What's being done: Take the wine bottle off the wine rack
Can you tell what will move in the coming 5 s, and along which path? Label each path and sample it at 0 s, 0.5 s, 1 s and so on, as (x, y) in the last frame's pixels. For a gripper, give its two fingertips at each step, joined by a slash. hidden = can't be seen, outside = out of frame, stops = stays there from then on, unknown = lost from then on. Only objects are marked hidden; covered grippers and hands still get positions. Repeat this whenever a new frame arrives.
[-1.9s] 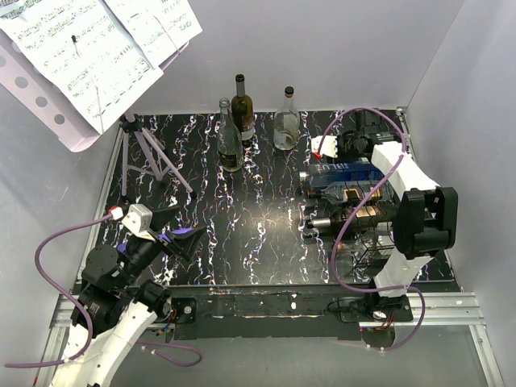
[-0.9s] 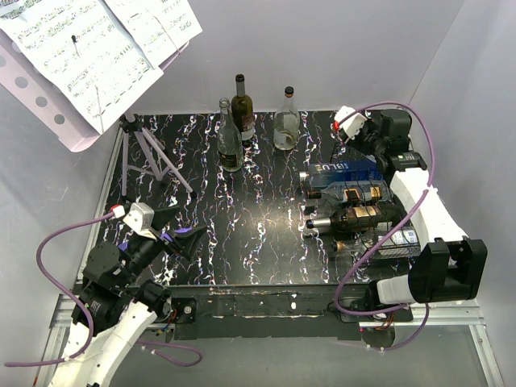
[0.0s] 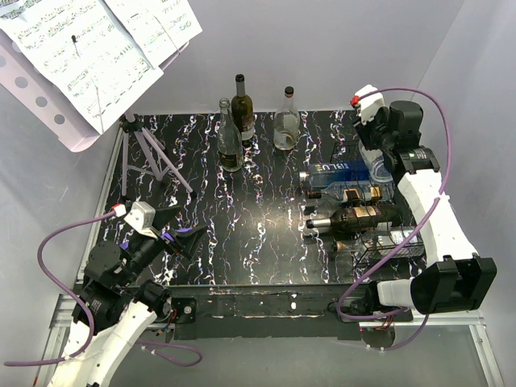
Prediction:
clear bottle with silver cap: (373, 155) (349, 144) (325, 133) (295, 135) (276, 142) (274, 145) stops
robot's right gripper: (362, 130)/(373, 123) (359, 121)/(371, 117) (326, 108)/(337, 103) (280, 109)/(290, 104) (269, 121)/(278, 116) (269, 124)/(277, 120) (267, 107)/(283, 101) (284, 101)/(302, 90) (307, 193)/(316, 173) (331, 243)/(330, 220) (345, 252)/(344, 230)

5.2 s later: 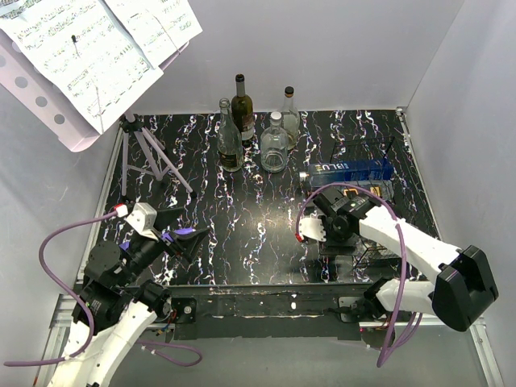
clear bottle with white label: (381, 242) (381, 242) (379, 242) (374, 244) (368, 245) (370, 246) (372, 246) (372, 246) (372, 247) (372, 251) (361, 251)
dark wine bottle with brown label: (358, 219) (358, 219) (358, 219) (358, 219) (358, 219) (358, 219) (358, 219) (358, 219) (358, 220) (357, 223) (350, 227)
robot's right gripper: (347, 253)/(346, 232) (348, 253)/(347, 234) (349, 252)/(348, 241) (341, 254)/(339, 243) (336, 258)/(333, 242) (339, 261)/(335, 241) (339, 258)/(337, 239) (338, 255)/(336, 243) (332, 257)/(331, 245) (332, 258)/(331, 246) (324, 261)/(323, 250)

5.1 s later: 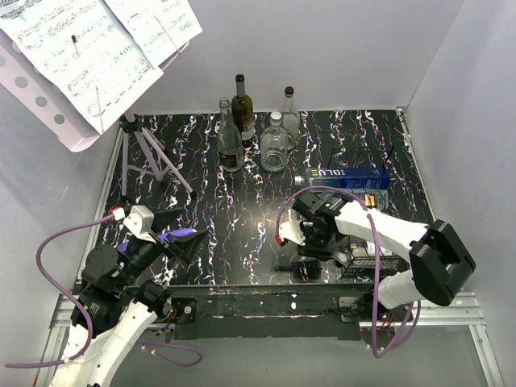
clear bottle with white label: (360, 252) (354, 252) (346, 253) (334, 253) (318, 254) (303, 255) (280, 246) (244, 218) (228, 184) (219, 177) (219, 177)
robot's left gripper: (184, 210)/(208, 229) (184, 210)/(208, 229) (184, 210)/(208, 229) (184, 210)/(208, 229) (182, 209)/(206, 228) (169, 207)/(195, 221) (163, 206)/(191, 218) stops
robot's right gripper: (323, 261)/(323, 250) (321, 265)/(320, 254) (313, 264)/(312, 253) (303, 263)/(302, 252) (287, 264)/(286, 252) (270, 265)/(268, 253) (251, 249)/(252, 236) (230, 205)/(235, 194) (211, 168)/(219, 160) (203, 159)/(213, 150) (213, 146)/(230, 131)

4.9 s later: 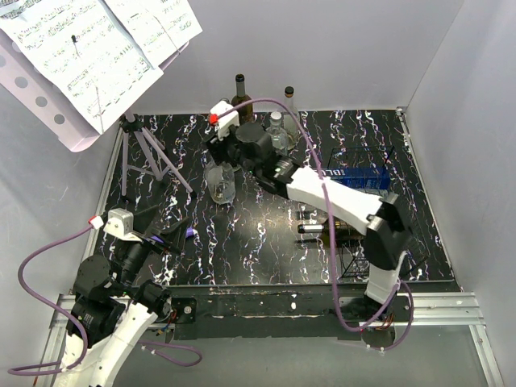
dark wine bottle with brown label: (349, 227) (349, 227) (349, 227) (349, 227) (349, 227) (349, 227) (349, 227) (344, 229) (336, 231) (326, 236) (314, 242)
robot's right gripper: (207, 144)/(224, 130) (269, 191)/(277, 169) (306, 229)/(306, 208) (311, 240)/(309, 221) (314, 239)/(312, 222) (317, 239)/(316, 228) (316, 238)/(315, 229) (311, 240)/(310, 231) (303, 244)/(301, 234) (293, 248)/(290, 239) (283, 256)/(280, 247)

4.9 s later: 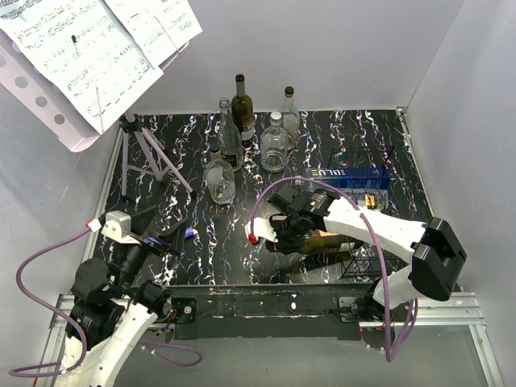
dark wine bottle with brown label: (316, 241) (300, 247) (262, 244) (225, 223) (213, 214) stops
robot's right gripper: (284, 255)/(282, 245) (267, 258)/(264, 248) (238, 242)/(237, 231) (202, 210)/(205, 200) (192, 198)/(197, 189) (187, 197)/(198, 180) (221, 180)/(237, 154) (297, 202)/(301, 177) (305, 216)/(304, 196) (310, 213)/(310, 194) (313, 210)/(312, 193)

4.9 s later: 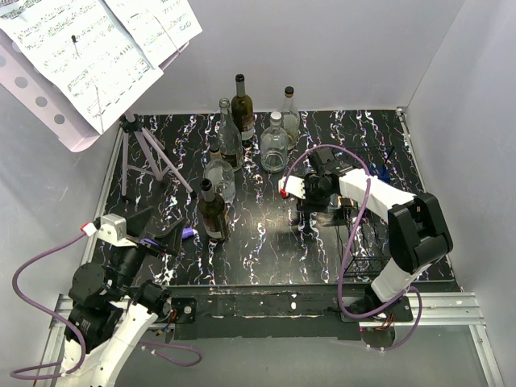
clear bottle with black and gold label: (347, 200) (347, 200) (346, 200) (344, 200) (337, 199) (331, 199) (325, 198) (319, 198) (309, 198) (298, 196) (309, 160)
robot's right gripper: (313, 211)/(312, 194) (314, 208)/(314, 192) (314, 208)/(313, 199) (313, 209)/(312, 200) (306, 206)/(306, 197) (302, 207)/(301, 198) (293, 207)/(292, 198) (287, 208)/(286, 199) (277, 204)/(276, 194) (270, 193)/(272, 183) (286, 142)/(294, 133)

